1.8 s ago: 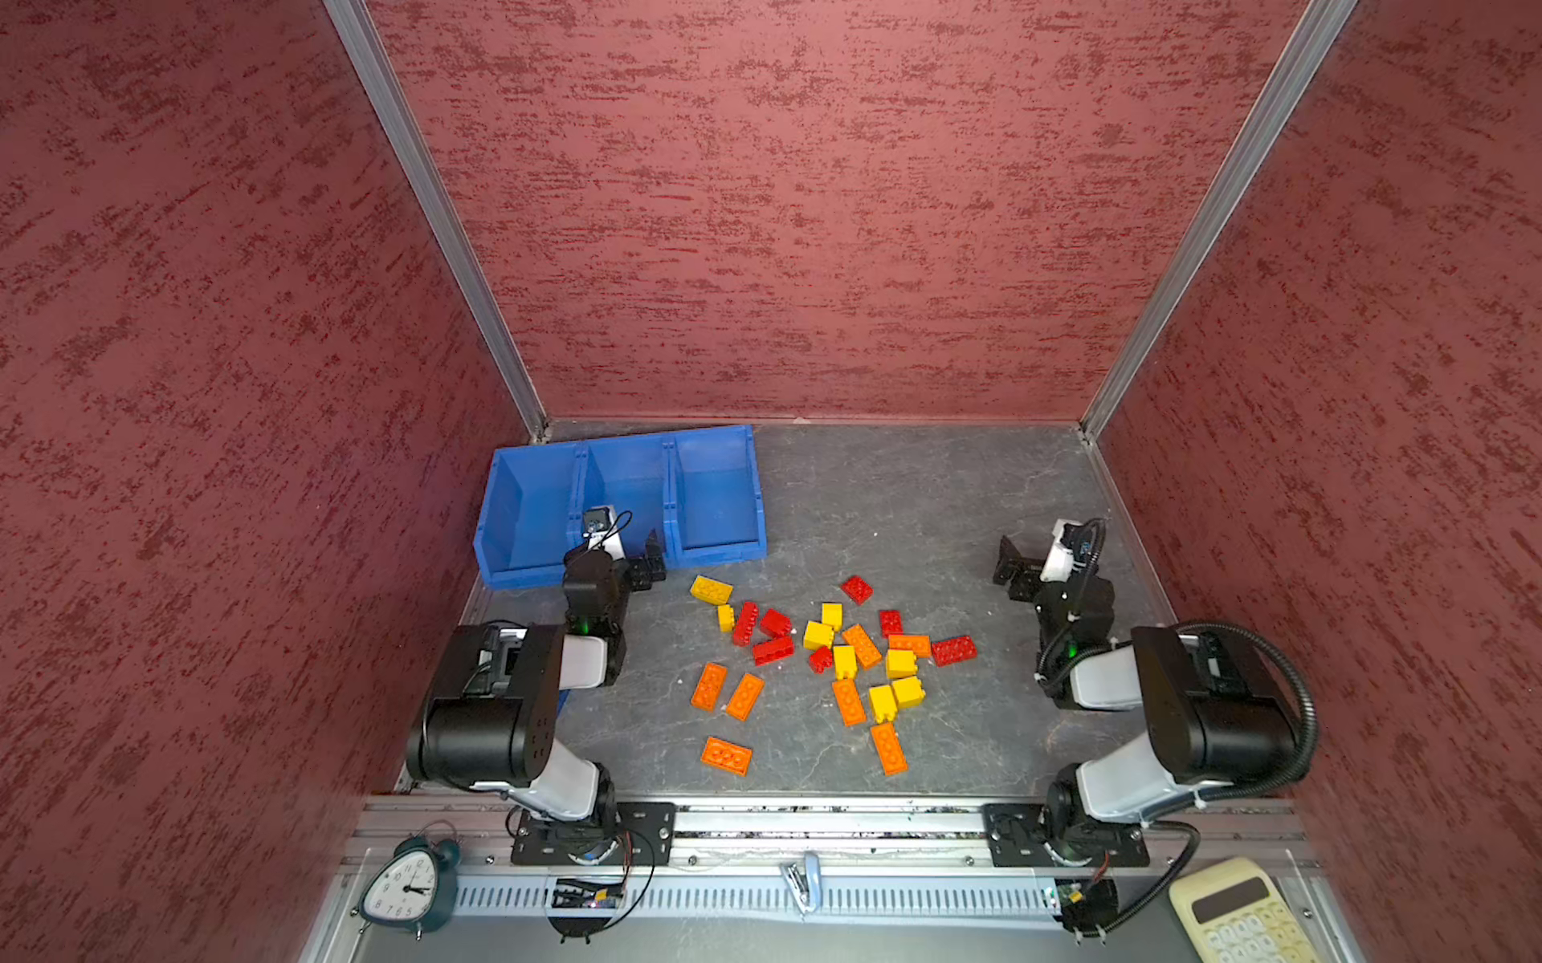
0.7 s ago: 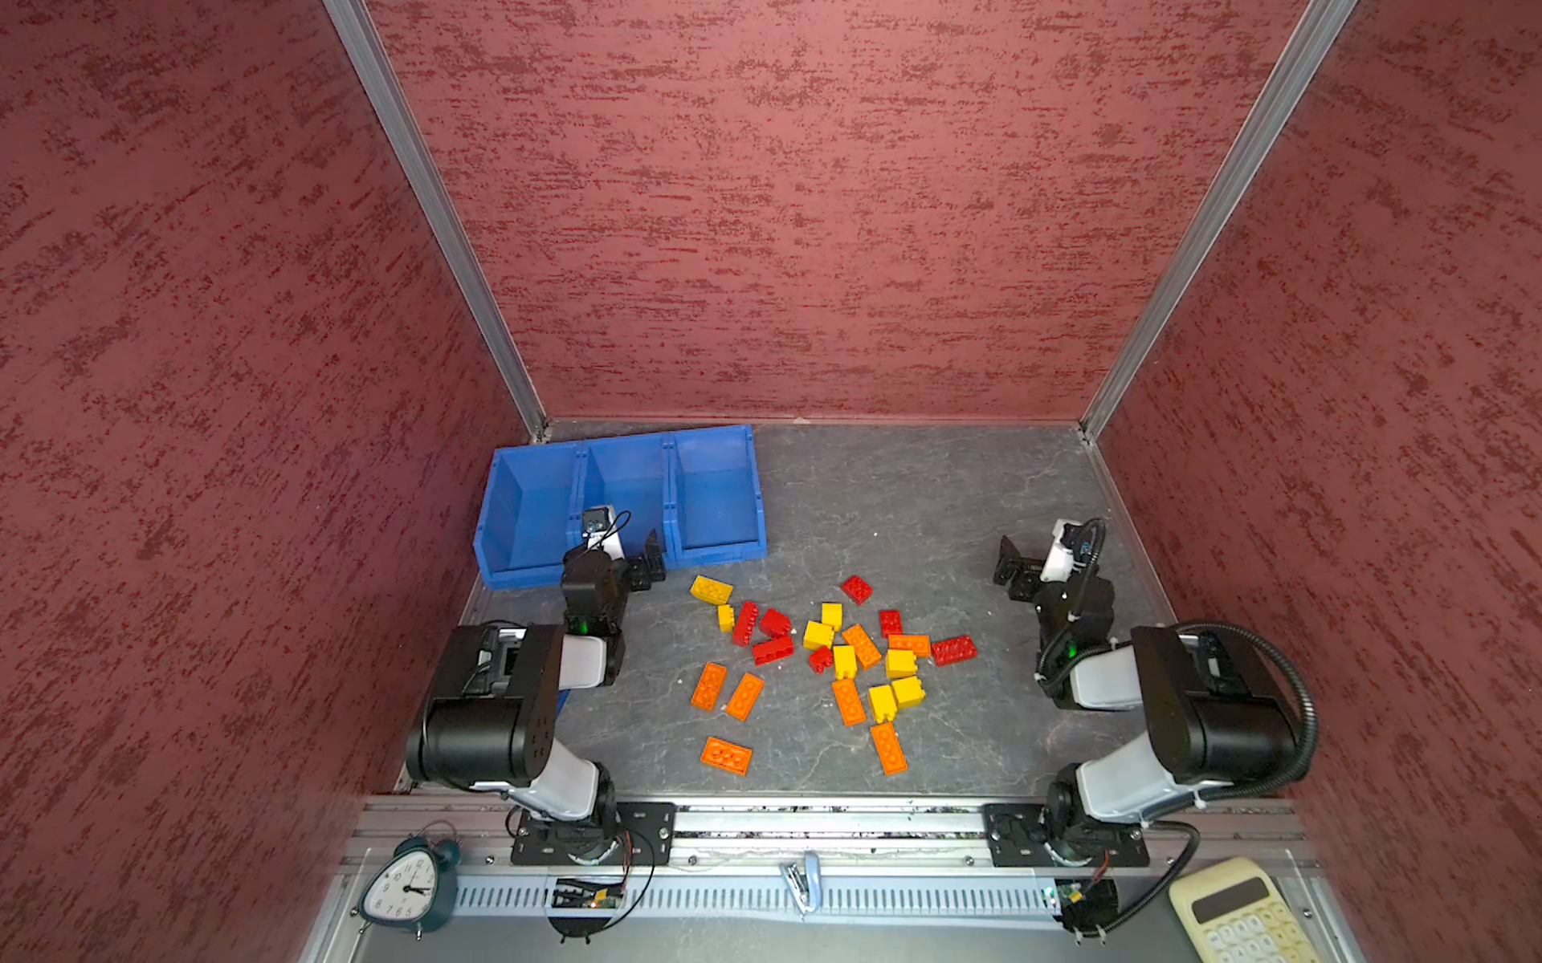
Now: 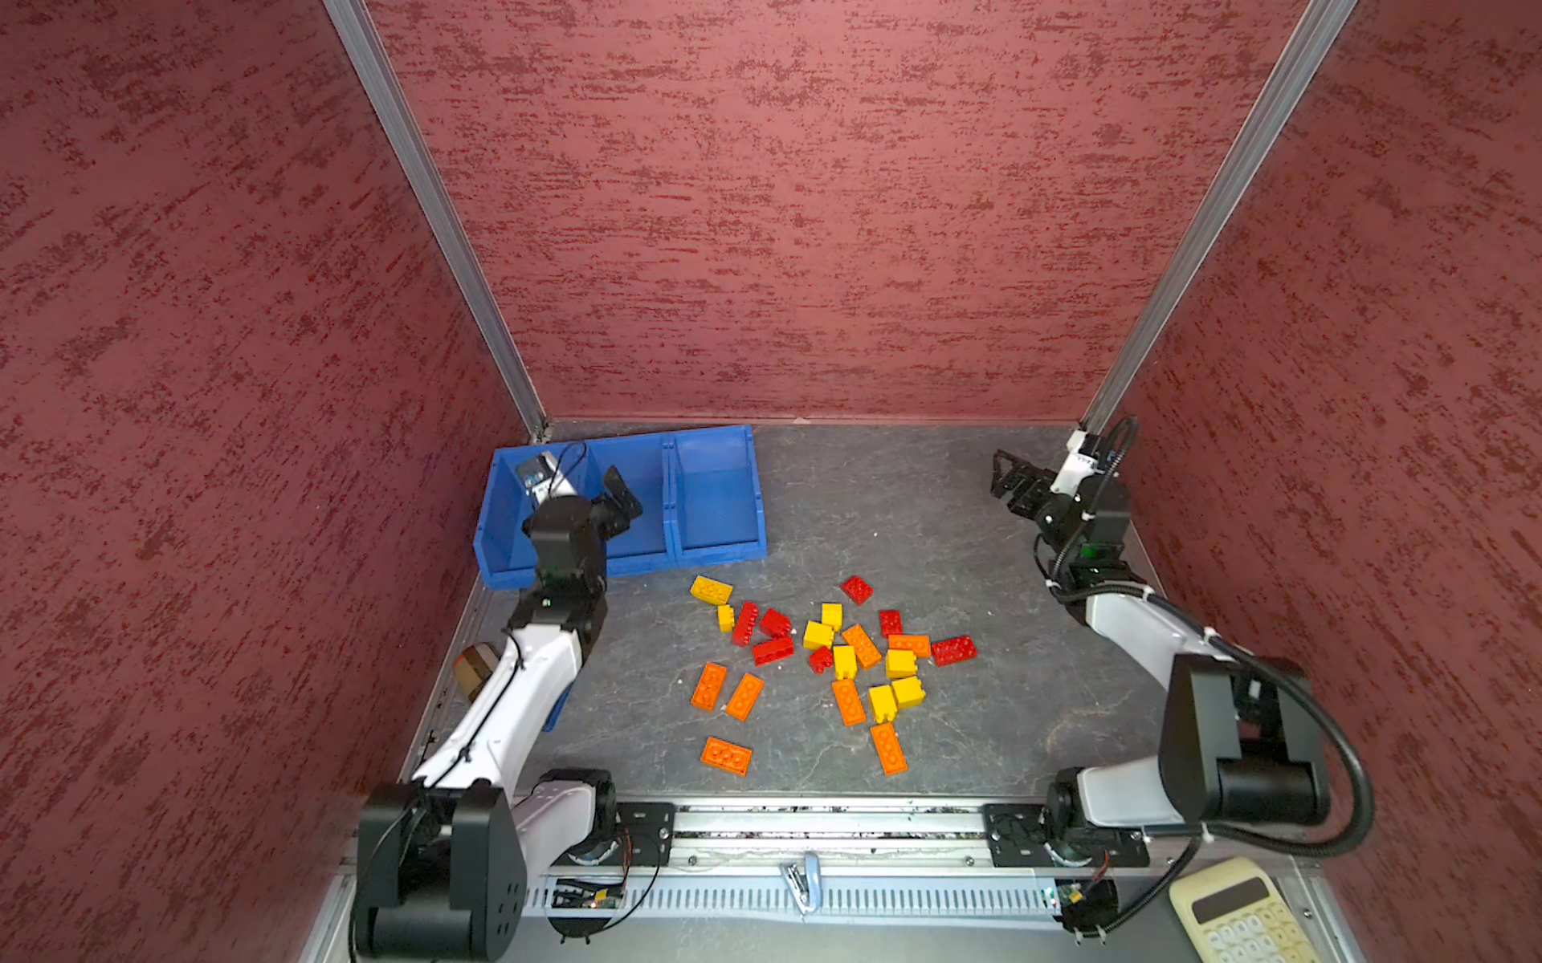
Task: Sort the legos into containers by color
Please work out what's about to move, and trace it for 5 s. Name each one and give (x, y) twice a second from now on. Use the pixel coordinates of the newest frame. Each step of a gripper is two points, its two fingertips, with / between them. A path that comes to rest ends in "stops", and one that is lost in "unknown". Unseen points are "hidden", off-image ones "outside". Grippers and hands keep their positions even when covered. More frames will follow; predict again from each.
blue three-compartment bin: (622, 503) (622, 503) (669, 502) (717, 501) (729, 501) (777, 501) (843, 502) stops
robot's left gripper: (558, 498)/(615, 471) (642, 472)/(693, 455) (692, 482)/(743, 471) (757, 475)/(809, 470) (723, 471)/(779, 464) (698, 484)/(753, 474) (722, 484)/(776, 476) (713, 483)/(768, 475) (695, 493)/(751, 482) (657, 595)/(708, 574) (680, 603)/(728, 593)
robot's right gripper: (998, 452)/(1041, 471) (948, 459)/(977, 487) (947, 467)/(981, 493) (868, 481)/(904, 484) (845, 478)/(864, 477) (900, 485)/(909, 486) (972, 514)/(982, 515) (953, 508)/(960, 507) (941, 501)/(982, 501) (956, 491)/(1012, 499) (957, 490)/(1013, 498)

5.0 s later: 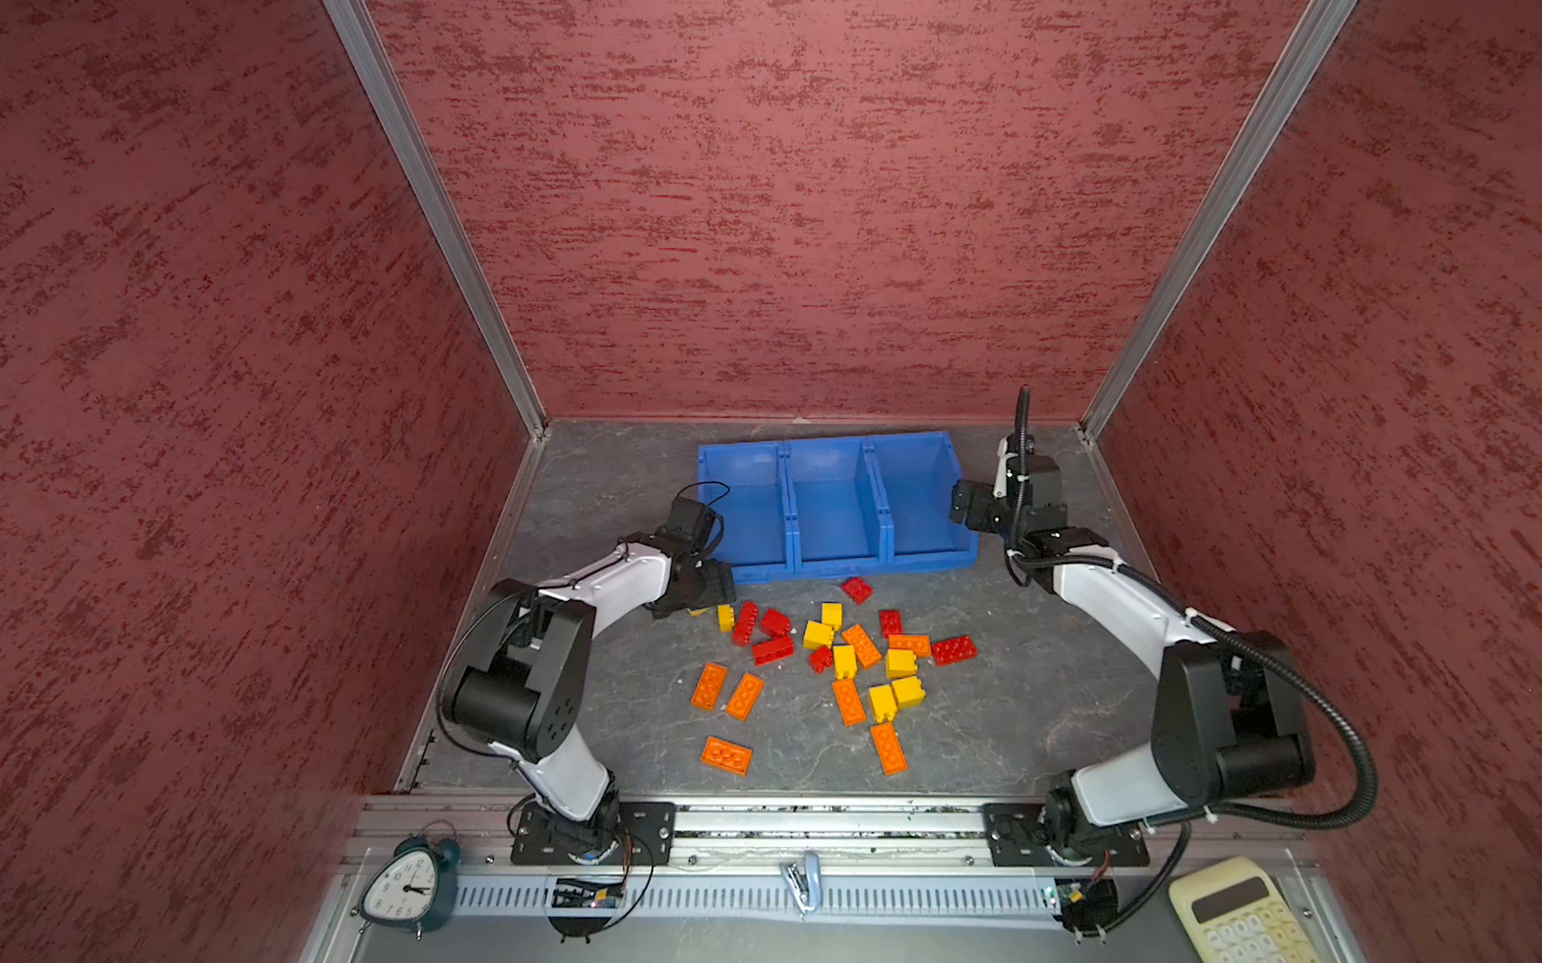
long yellow brick: (701, 599) hidden hidden hidden hidden hidden hidden (737, 498) hidden (740, 498) (739, 498)
robot's left gripper: (680, 603)/(728, 593) (703, 609)/(743, 611) (704, 609)/(730, 610) (694, 603)/(719, 603) (722, 521)/(749, 521) (722, 492)/(745, 490) (725, 476)/(757, 475) (727, 480)/(781, 476) (683, 543)/(739, 529) (658, 558)/(713, 542) (655, 550)/(708, 536)
robot's right gripper: (957, 490)/(1013, 498) (957, 488)/(1013, 496) (918, 496)/(969, 496) (865, 518)/(909, 511) (851, 518)/(896, 511) (879, 492)/(930, 490) (888, 496)/(941, 495) (904, 540)/(958, 543) (942, 632)/(999, 658) (956, 648)/(992, 670) (963, 652)/(980, 663)

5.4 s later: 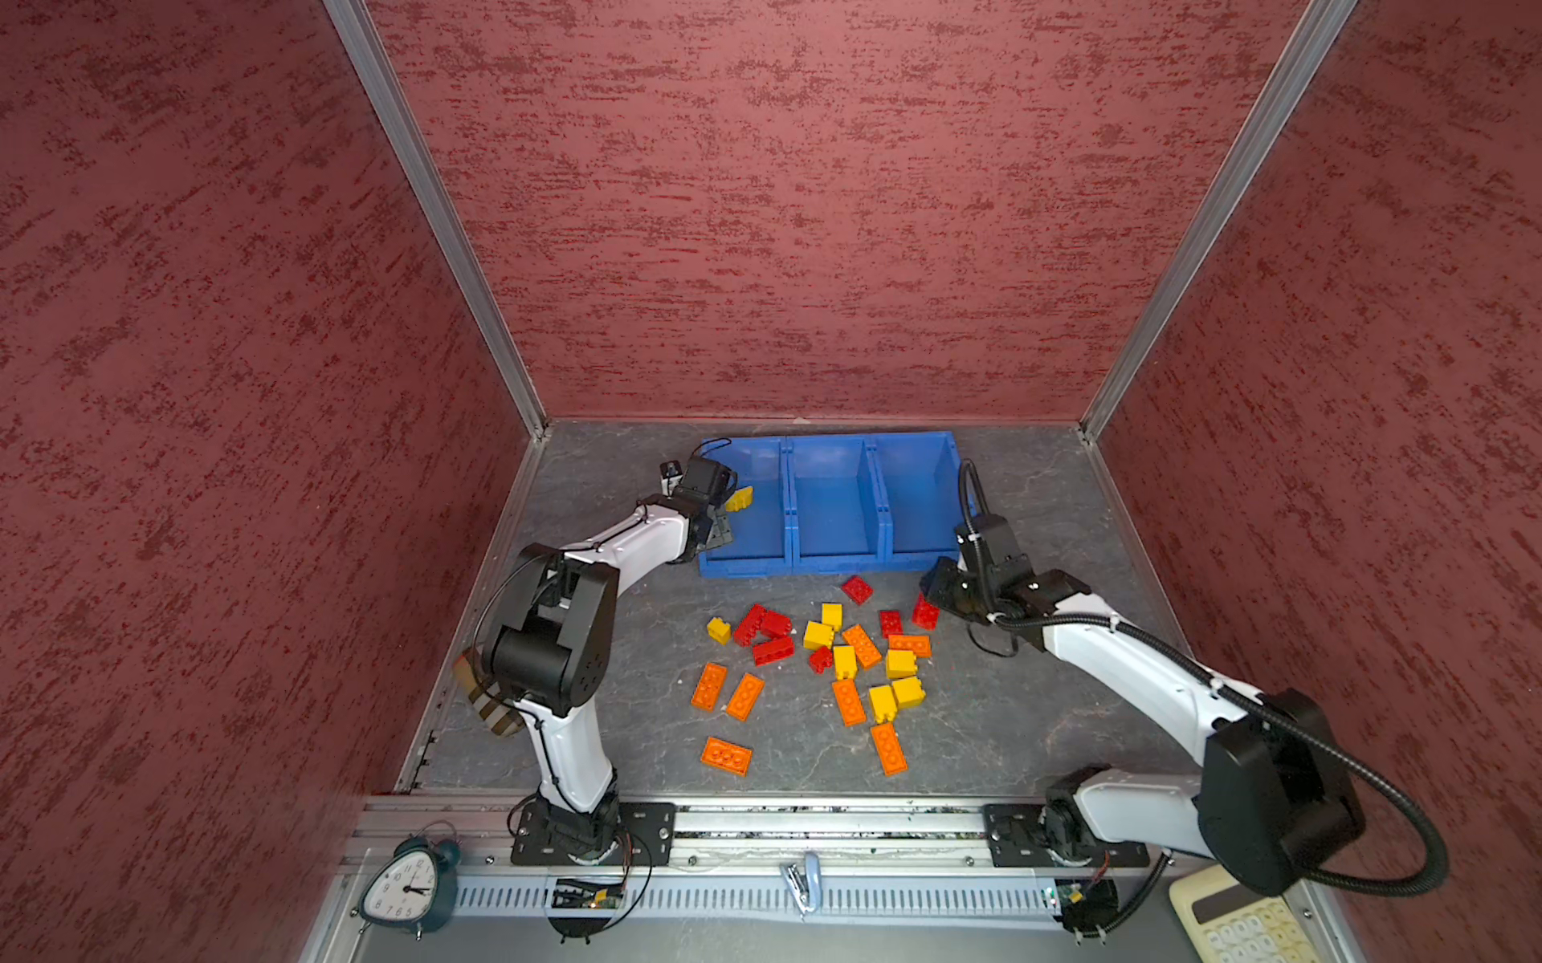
long red brick: (928, 607) (879, 565) (831, 522) (814, 506) stops
long orange brick: (863, 645) (863, 645) (863, 645) (863, 645) (863, 645) hidden (900, 524) (892, 497) stops
robot's left gripper: (657, 541)/(709, 528) (658, 524)/(709, 511) (669, 535)/(723, 522) (682, 552)/(738, 538) (686, 557)/(742, 543) (685, 558)/(741, 544) (698, 556)/(755, 549) (726, 568)/(769, 577) (731, 610)/(758, 619) (742, 621)/(763, 629) (748, 619)/(760, 624)
robot's right gripper: (922, 582)/(939, 590) (849, 487)/(865, 488) (822, 474)/(871, 475) (867, 567)/(904, 562) (855, 642)/(879, 633) (860, 641)/(875, 633) (906, 510)/(924, 511) (902, 479)/(932, 485) (918, 467)/(973, 480) stops

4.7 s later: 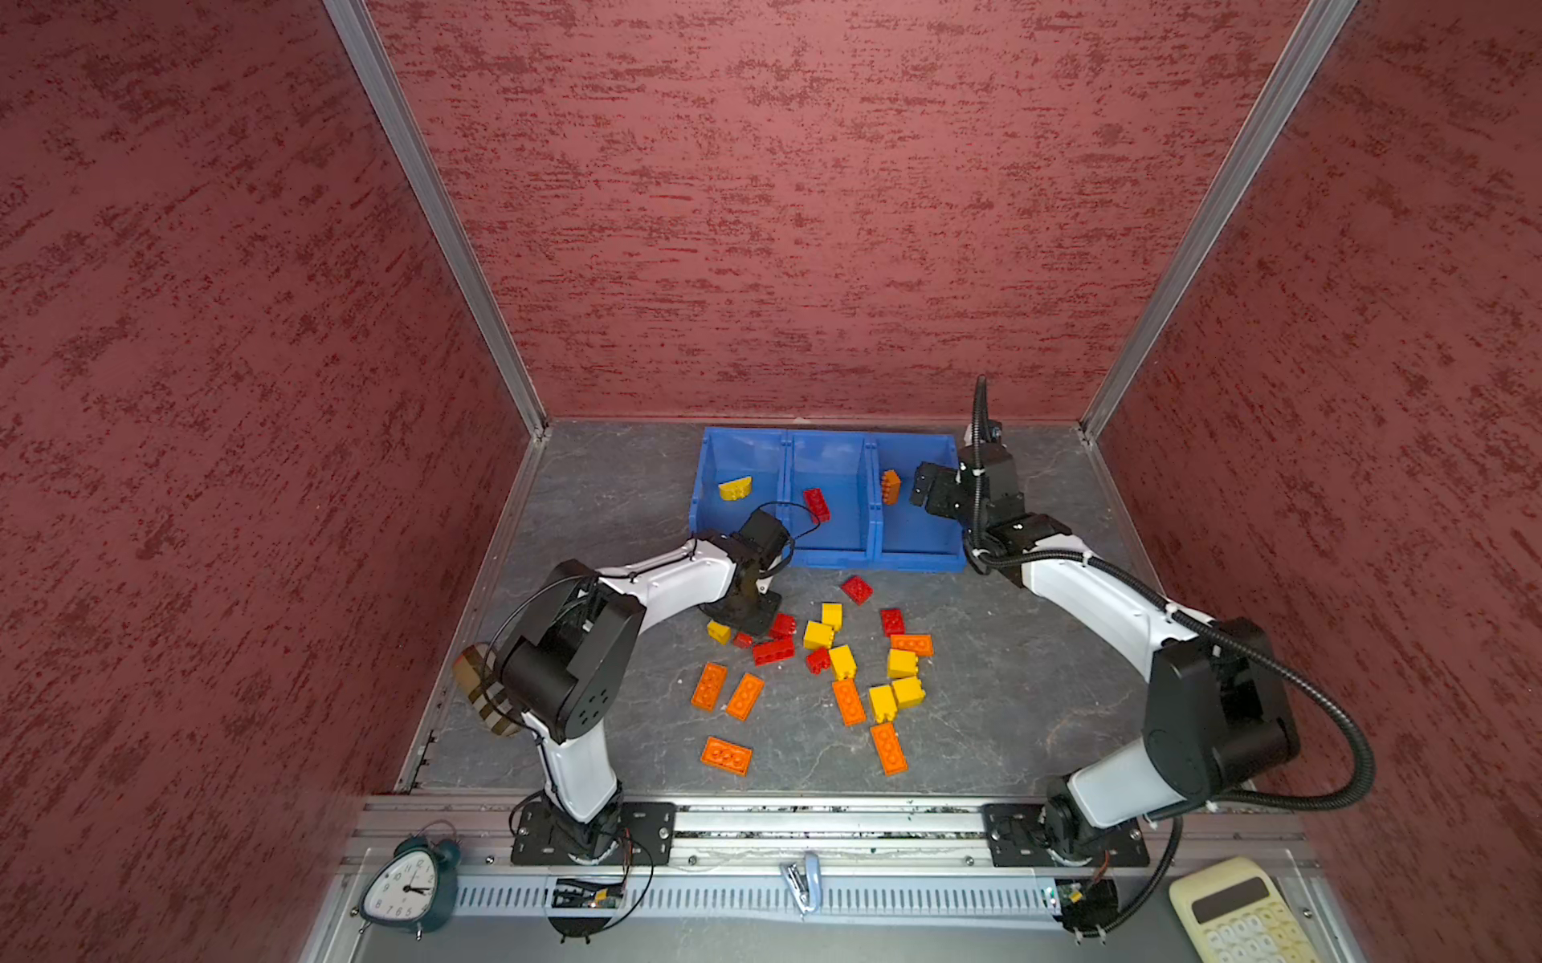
small yellow brick: (718, 631) (718, 631) (718, 631) (718, 631) (718, 631) (718, 631) hidden hidden hidden hidden (761, 474)
long red brick: (747, 628) hidden hidden (843, 508) stops
robot's left gripper: (744, 621)/(763, 629) (749, 605)/(761, 610) (809, 487)/(821, 490) (833, 475)/(857, 480) (776, 506)/(834, 513) (697, 622)/(748, 599) (703, 646)/(732, 624) (726, 605)/(737, 598) (736, 488)/(747, 483) (729, 491)/(768, 476) (723, 525)/(778, 509)
robot's right gripper: (922, 470)/(977, 483) (921, 477)/(976, 489) (918, 475)/(971, 487) (920, 488)/(974, 499) (898, 490)/(950, 493) (879, 493)/(930, 490) (879, 492)/(930, 489) (881, 489)/(932, 487) (903, 490)/(956, 493) (909, 491)/(963, 495) (876, 533)/(927, 525)

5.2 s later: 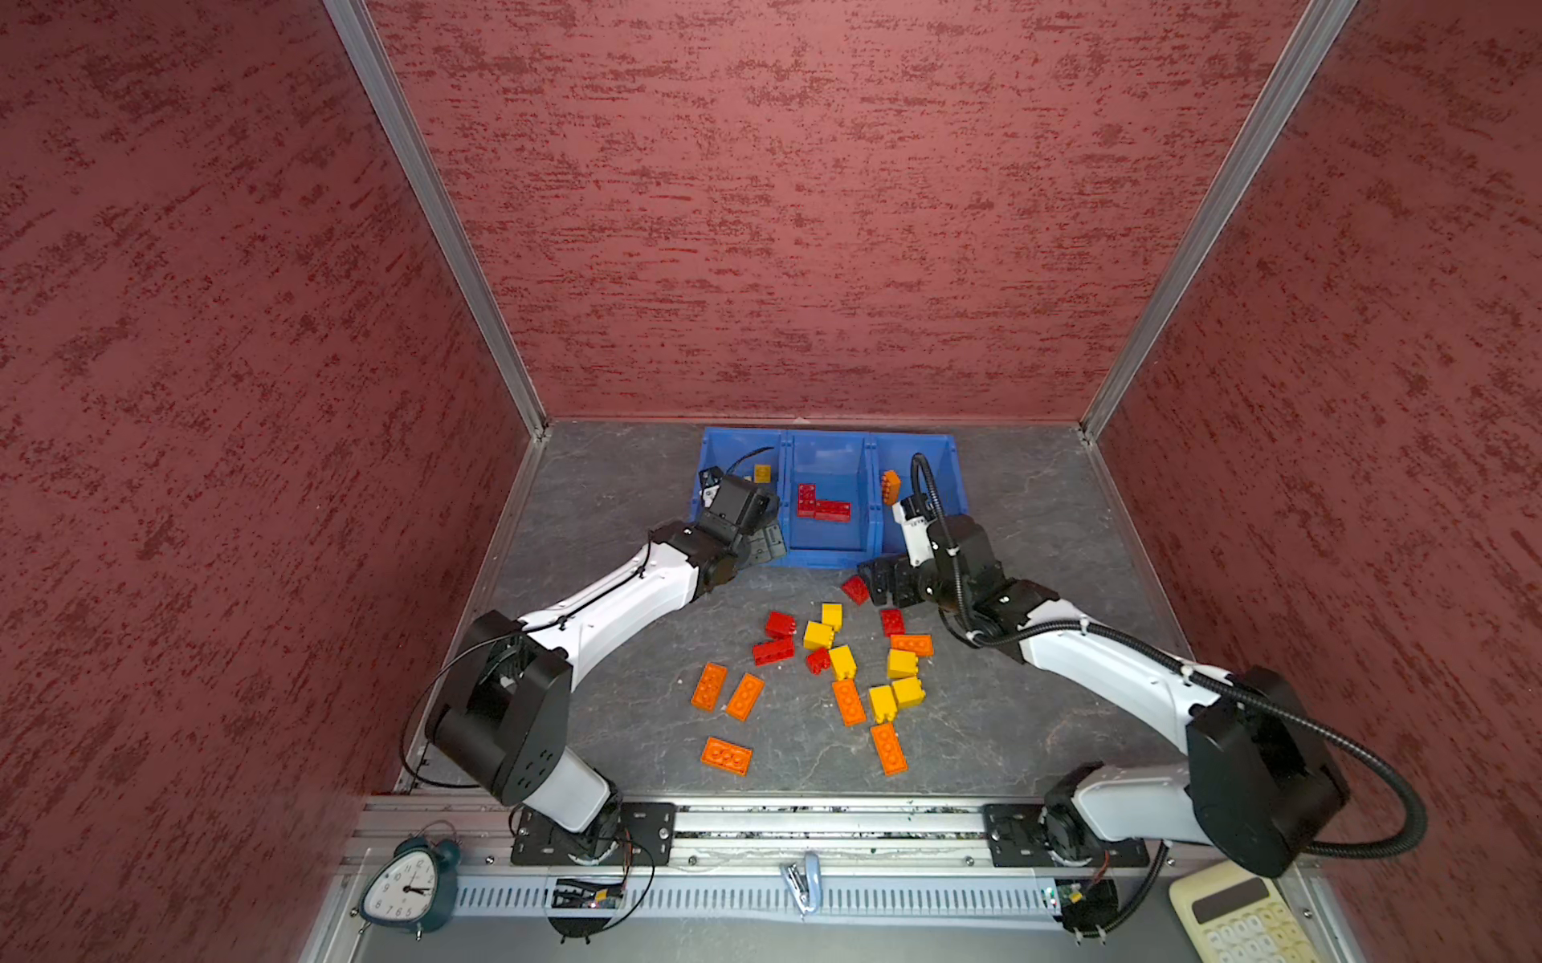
small red brick: (781, 624) (781, 624) (781, 624) (781, 624) (781, 624) (781, 624) hidden hidden hidden hidden (846, 530)
long orange brick: (911, 645) hidden hidden hidden hidden hidden hidden (906, 518) stops
robot's left gripper: (715, 548)/(771, 533) (701, 549)/(756, 528) (703, 551)/(758, 531) (711, 550)/(766, 533) (726, 555)/(783, 548) (720, 583)/(778, 584) (746, 607)/(793, 616) (766, 622)/(797, 629) (775, 611)/(799, 616) (817, 503)/(842, 504) (830, 504)/(857, 506)
robot's right gripper: (861, 567)/(910, 554) (888, 630)/(930, 626) (890, 643)/(937, 643) (903, 636)/(941, 635) (897, 517)/(932, 523) (892, 500)/(936, 510) (901, 504)/(955, 515) (905, 512)/(960, 520) (906, 508)/(962, 512) (892, 512)/(941, 518) (908, 510)/(957, 518)

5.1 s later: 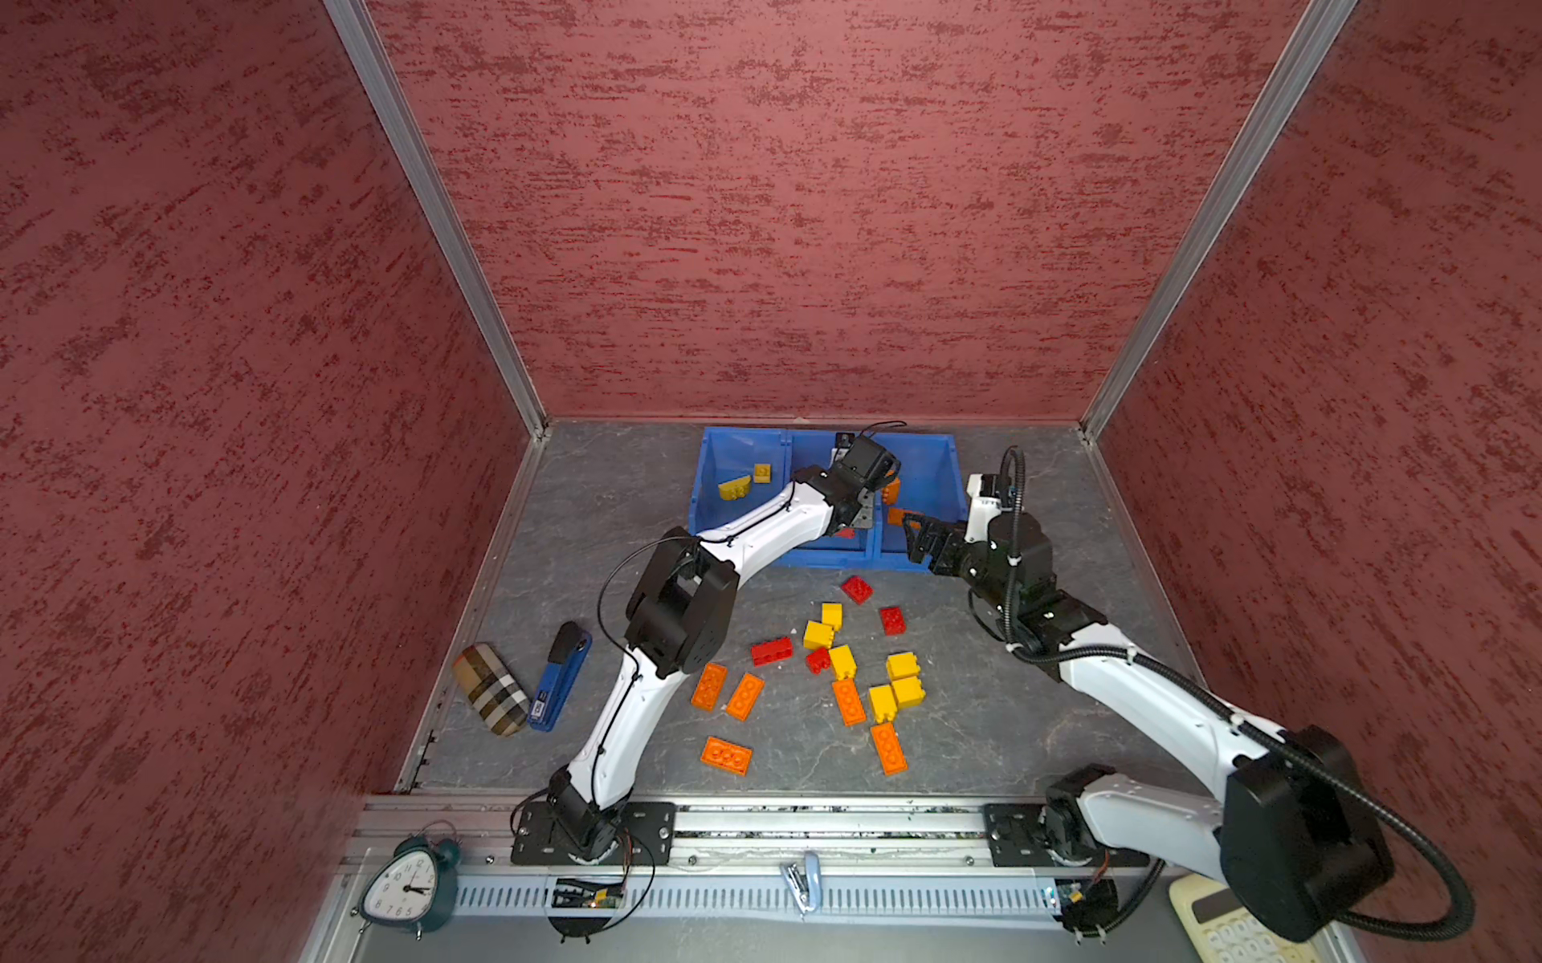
small red brick: (855, 587) (855, 587) (855, 587) (855, 587) (855, 587) (853, 580) (838, 529) (828, 529) (819, 535) stops
robot's left gripper: (827, 504)/(859, 507) (809, 520)/(864, 526) (752, 548)/(811, 542) (741, 545)/(798, 531) (737, 546)/(795, 531) (734, 546)/(791, 530) (731, 546)/(788, 530) (711, 562)/(770, 547) (715, 599)/(774, 589) (726, 608)/(782, 589) (732, 603)/(788, 582)
robot's right gripper: (907, 516)/(957, 523) (896, 545)/(945, 541) (857, 608)/(888, 593) (850, 598)/(874, 586) (853, 597)/(869, 589) (855, 608)/(870, 599) (834, 545)/(849, 538) (814, 517)/(835, 510) (825, 538)/(866, 525) (870, 616)/(913, 609) (882, 626)/(911, 618)

